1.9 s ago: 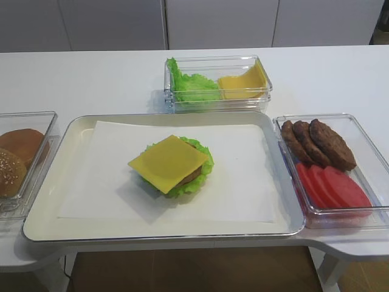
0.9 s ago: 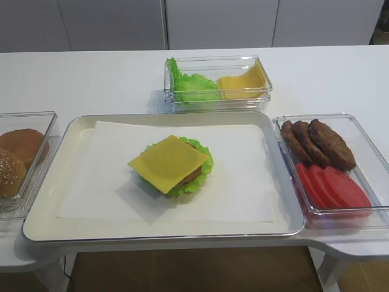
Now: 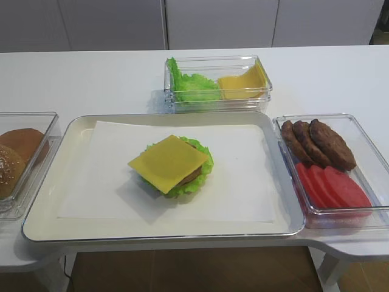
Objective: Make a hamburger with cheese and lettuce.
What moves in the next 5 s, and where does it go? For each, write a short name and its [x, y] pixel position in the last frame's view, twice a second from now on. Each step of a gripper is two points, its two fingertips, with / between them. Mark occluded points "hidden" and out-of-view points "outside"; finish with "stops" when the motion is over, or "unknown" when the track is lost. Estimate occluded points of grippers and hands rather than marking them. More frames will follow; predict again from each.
sesame top bun: [1, 172] [4, 167] hidden [41, 75] [100, 101] [134, 107] [159, 116] [173, 126] [173, 138] [175, 139] [176, 139]
black robot gripper: outside outside outside [28, 52]/[17, 67] [87, 77]/[77, 90] [120, 84]/[112, 98] [145, 93]/[139, 108] [160, 104]/[154, 118] [161, 115]/[156, 128] [163, 118]/[158, 131] [163, 118]/[158, 131]

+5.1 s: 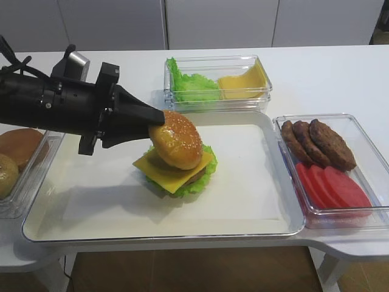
sesame top bun: [176, 139] [173, 143] [169, 148] [166, 152] [165, 154] [164, 152] stops
black robot gripper: [163, 118]/[158, 131] [165, 121]/[158, 140] [163, 130]/[155, 148] [165, 137]/[155, 156] [171, 140]/[158, 161] [172, 136]/[159, 158] [173, 134]/[158, 157] [174, 134]/[158, 157] [170, 128]/[154, 149] [167, 132]/[151, 149] [167, 133]/[152, 148]

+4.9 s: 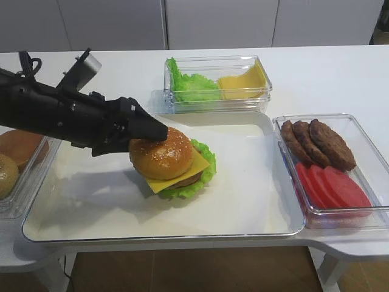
sesame top bun: [161, 153] [162, 153] [166, 154] [168, 155] [169, 156] stops
black robot gripper: [167, 133]/[151, 148] [167, 134]/[153, 147] [169, 137]/[157, 147] [171, 137]/[158, 148] [171, 137]/[158, 149] [168, 136]/[156, 147] [168, 128]/[155, 136] [160, 104]/[147, 109] [136, 97]/[122, 100] [88, 116]/[72, 117] [56, 128]/[38, 127]

